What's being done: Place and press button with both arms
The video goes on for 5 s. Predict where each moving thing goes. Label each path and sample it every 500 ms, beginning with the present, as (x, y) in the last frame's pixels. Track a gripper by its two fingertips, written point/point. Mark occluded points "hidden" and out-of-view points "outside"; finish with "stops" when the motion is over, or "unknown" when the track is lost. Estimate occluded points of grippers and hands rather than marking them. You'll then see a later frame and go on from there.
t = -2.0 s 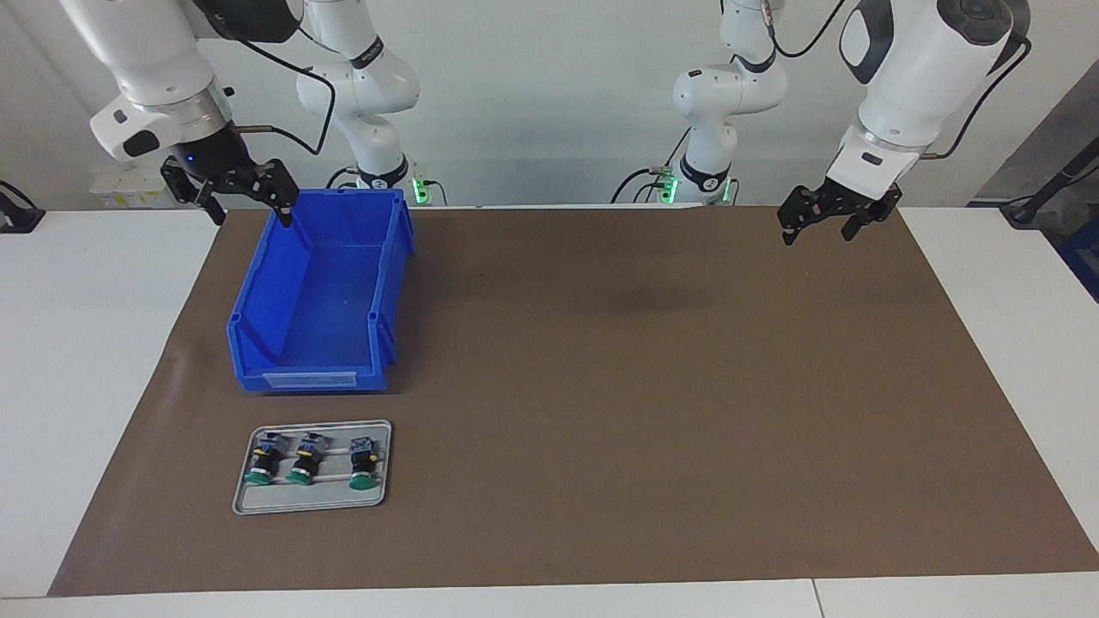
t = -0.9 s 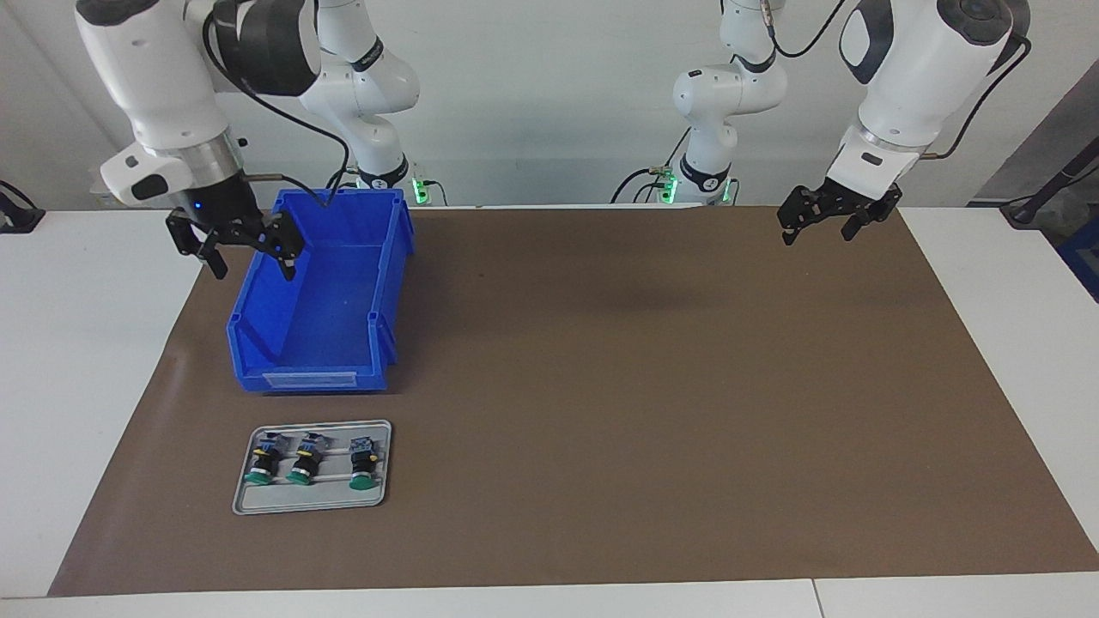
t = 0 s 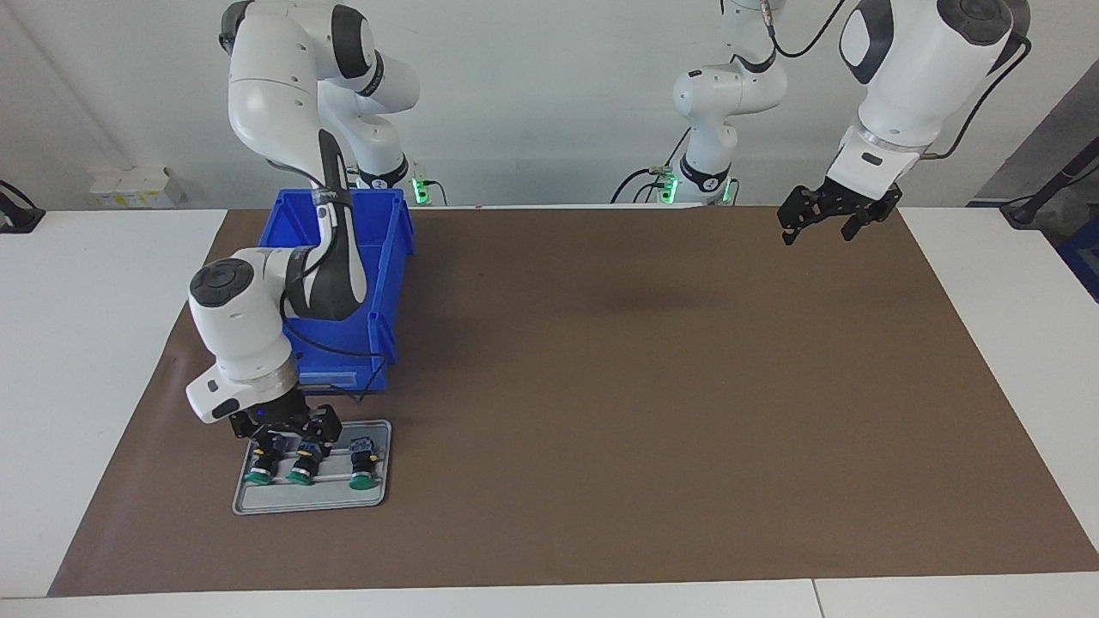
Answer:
green-capped push button: (307, 458) (307, 458) (304, 460) (287, 456) (313, 429) (421, 389) (550, 346) (586, 334) (591, 334) stops
robot's left gripper: (791, 240)/(846, 235) (791, 240)/(846, 235) (791, 240)/(846, 235) (791, 240)/(846, 235) (791, 240)/(846, 235) (791, 240)/(846, 235) (786, 240)/(842, 235) (779, 239)/(835, 235) (752, 244)/(810, 244) (728, 254)/(787, 266) (674, 259)/(721, 286)
robot's right gripper: (271, 451)/(325, 453) (277, 450)/(329, 453) (294, 454)/(316, 456) (287, 446)/(305, 449) (350, 400)/(360, 413) (495, 353)/(500, 367) (579, 331)/(581, 343) (594, 334)/(596, 346) (598, 325)/(604, 344) (541, 302)/(568, 331) (396, 284)/(440, 305)

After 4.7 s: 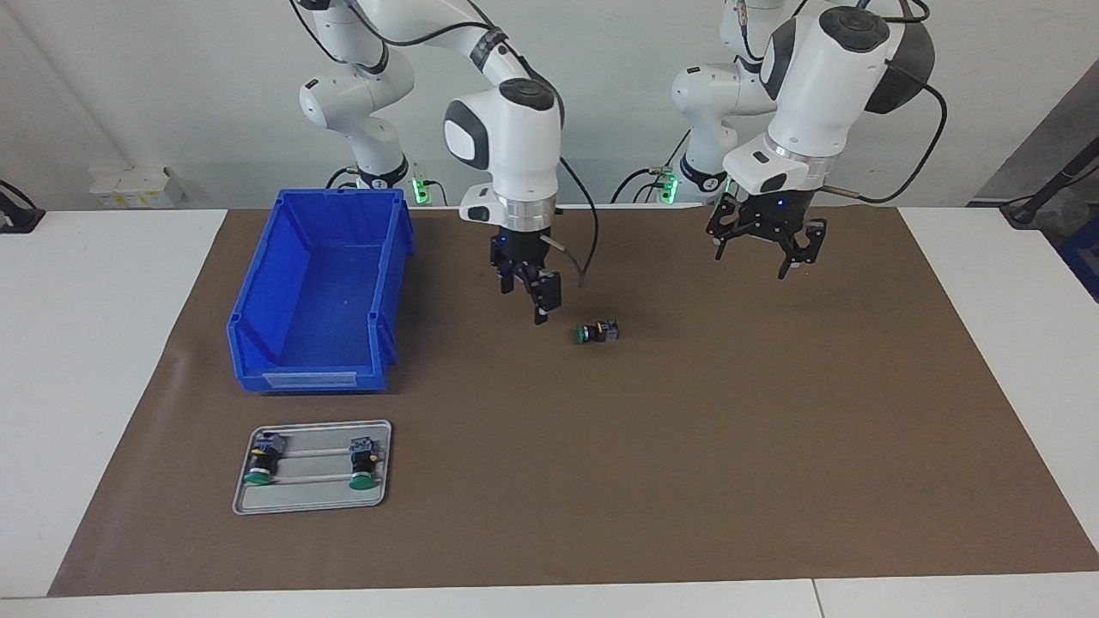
robot's left gripper: (722, 257)/(780, 274) (649, 260)/(692, 289) (599, 276)/(627, 310) (583, 307)/(604, 342) (571, 310)/(589, 344) (567, 309)/(584, 344) (563, 311)/(580, 343) (563, 315)/(577, 343) (564, 313)/(578, 345) stops
robot's right gripper: (500, 293)/(533, 321) (347, 277)/(395, 294) (254, 252)/(306, 266) (219, 222)/(275, 233) (213, 209)/(271, 219) (218, 210)/(277, 220) (228, 211)/(288, 219) stops

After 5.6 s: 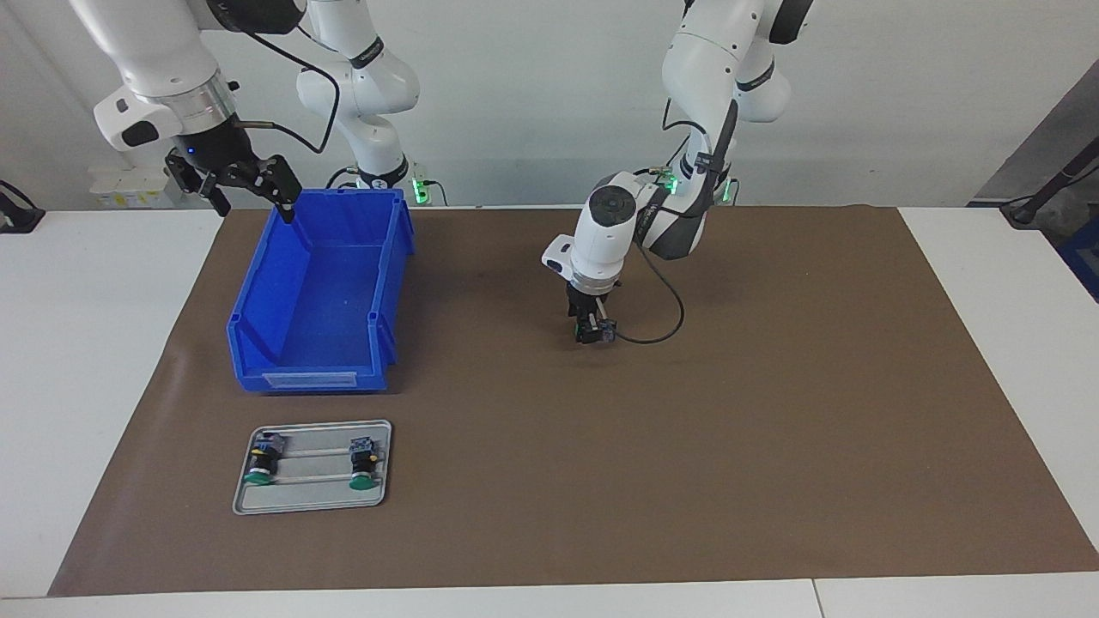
green-capped push button: (598, 333) (598, 329) (601, 329) (601, 334) (586, 346) (594, 350) (607, 340) (617, 328) stops
robot's left gripper: (571, 318)/(579, 340) (573, 321)/(579, 336) (580, 323)/(586, 339) (569, 334)/(577, 351) (567, 339)/(575, 358) (582, 341)/(590, 360) (597, 329)/(605, 348) stops

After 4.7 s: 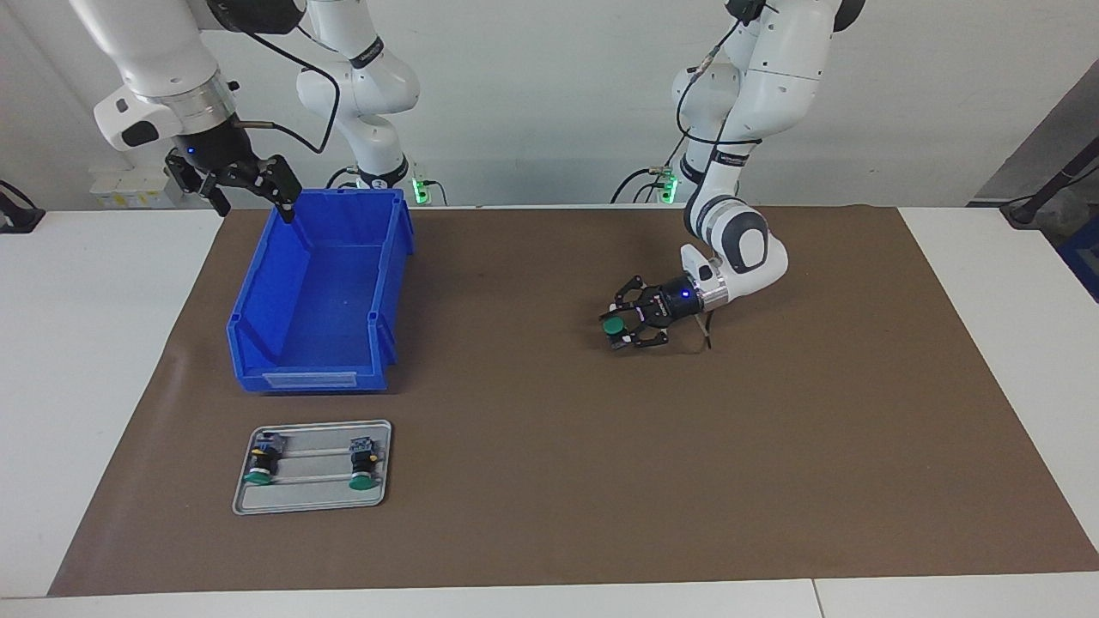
robot's left gripper: (601, 323)/(609, 341) (601, 323)/(609, 341) (601, 322)/(610, 342) (602, 318)/(615, 347) (609, 327)/(624, 359) (586, 337)/(612, 367) (567, 328)/(599, 351) (580, 334)/(614, 358) (615, 347)/(658, 374) (680, 364)/(724, 391) (750, 326)/(779, 364)

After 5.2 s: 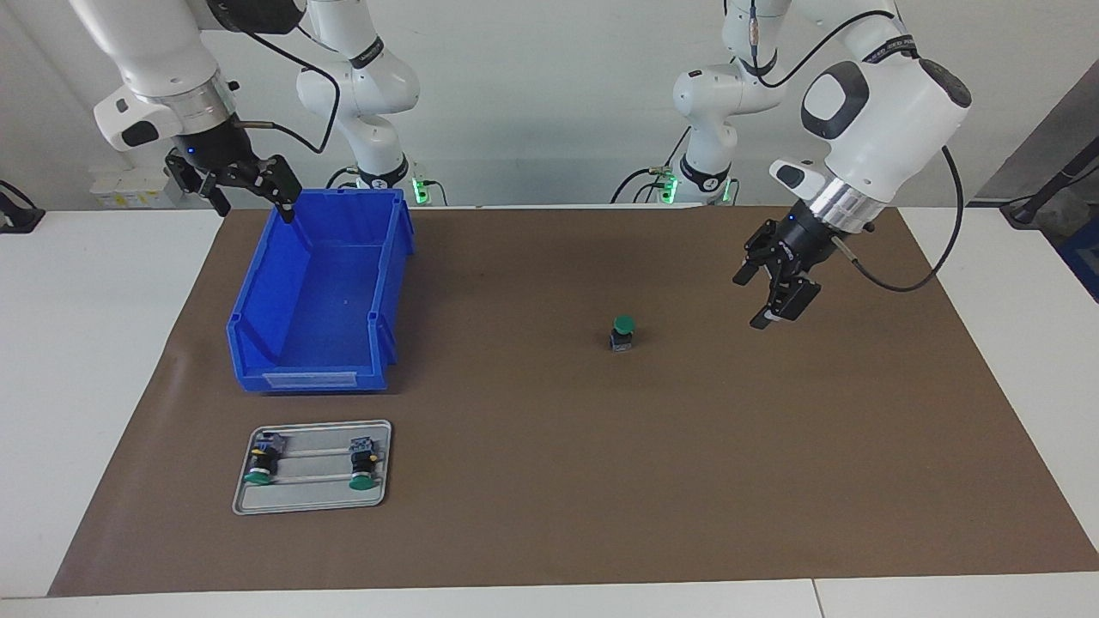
robot's left gripper: (741, 286)/(759, 327) (718, 245)/(752, 288) (744, 248)/(798, 275) (772, 250)/(832, 255) (800, 252)/(858, 251) (795, 253)/(852, 248) (756, 253)/(814, 251) (677, 301)/(699, 299) (638, 319)/(638, 319) (631, 328)/(631, 328) (626, 327)/(626, 327)

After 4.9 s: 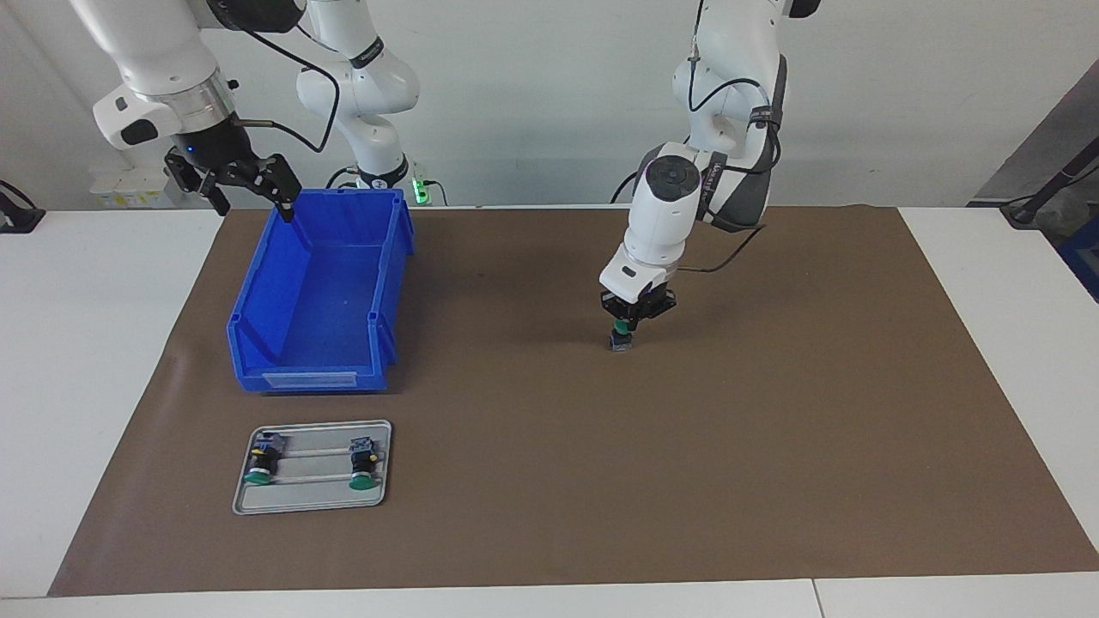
robot's left gripper: (628, 327)/(628, 327) (627, 328)/(628, 328) (661, 313)/(667, 313) (782, 280)/(796, 279) (817, 237)/(873, 234) stops
robot's right gripper: (227, 211)/(288, 218) (227, 211)/(288, 218) (227, 211)/(288, 217) (227, 211)/(288, 217) (234, 209)/(295, 214) (298, 219)/(360, 217) (487, 284)/(540, 273) (583, 313)/(630, 300) (598, 341)/(640, 327) (605, 345)/(634, 335) (610, 346)/(629, 340)

